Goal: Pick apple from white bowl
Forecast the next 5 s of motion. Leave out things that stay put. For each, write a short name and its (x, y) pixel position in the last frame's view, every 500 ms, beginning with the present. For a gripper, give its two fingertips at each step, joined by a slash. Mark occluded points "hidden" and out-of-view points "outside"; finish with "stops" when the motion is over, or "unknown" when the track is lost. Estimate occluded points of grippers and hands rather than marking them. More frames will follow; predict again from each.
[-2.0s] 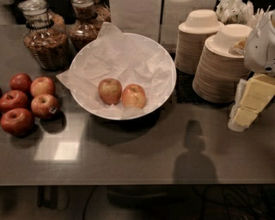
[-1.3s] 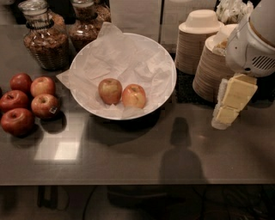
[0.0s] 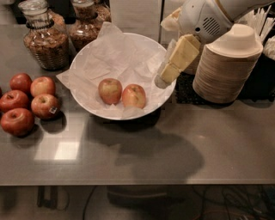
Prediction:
robot gripper with yellow fingers: (160, 85)/(162, 24) (154, 85)/(157, 25) (147, 85)/(151, 26) (120, 87)/(133, 35) (93, 89)/(115, 45) (95, 92)/(120, 46) (97, 91)/(122, 47) (99, 91)/(122, 49) (101, 93)/(121, 52) (101, 98)/(119, 55) (101, 101)/(117, 58)

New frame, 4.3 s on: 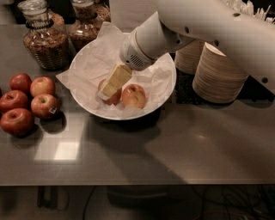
red-green apple: (110, 91) (110, 91) (110, 91) (110, 91) (110, 91) (110, 91) (110, 91) (110, 91) (110, 92) (110, 89) (112, 81)
robot gripper with yellow fingers: (102, 96)/(120, 54) (101, 100)/(118, 57) (101, 102)/(116, 60) (104, 106)/(118, 63) (110, 110)/(123, 69) (110, 108)/(121, 71) (107, 101)/(115, 78) (107, 100)/(115, 79) (107, 101)/(115, 79) (106, 97)/(112, 75) (102, 86)/(107, 62)

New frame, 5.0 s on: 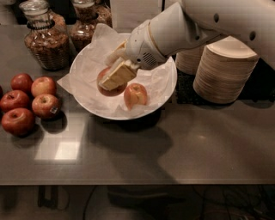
red-green apple: (112, 81) (104, 86) (114, 92) (114, 97) (113, 96) (113, 96) (113, 96) (113, 96) (113, 96) (113, 96) (114, 94)
robot gripper with yellow fingers: (102, 86)/(107, 62) (99, 55)/(98, 50) (101, 43)/(99, 39) (102, 48)/(101, 44) (107, 63)/(106, 58) (111, 89)/(113, 49) (117, 105)/(118, 40) (115, 107)/(116, 47) (113, 109)/(114, 55) (110, 109)/(112, 62) (107, 104)/(110, 69)

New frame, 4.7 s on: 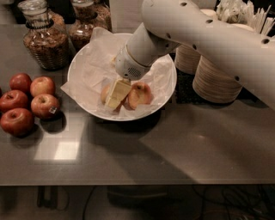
red-green apple: (113, 96) (114, 93) (115, 92) (115, 93) (115, 93) (115, 93) (115, 91) (115, 90) (115, 90) (114, 86) (115, 82)
robot gripper with yellow fingers: (109, 108)/(112, 64) (107, 102)/(110, 72) (108, 103)/(110, 69) (111, 108)/(112, 62) (115, 112)/(116, 65) (113, 110)/(115, 69) (111, 106)/(114, 73) (110, 103)/(113, 76) (110, 104)/(113, 76) (110, 99)/(111, 72) (112, 96)/(110, 66)

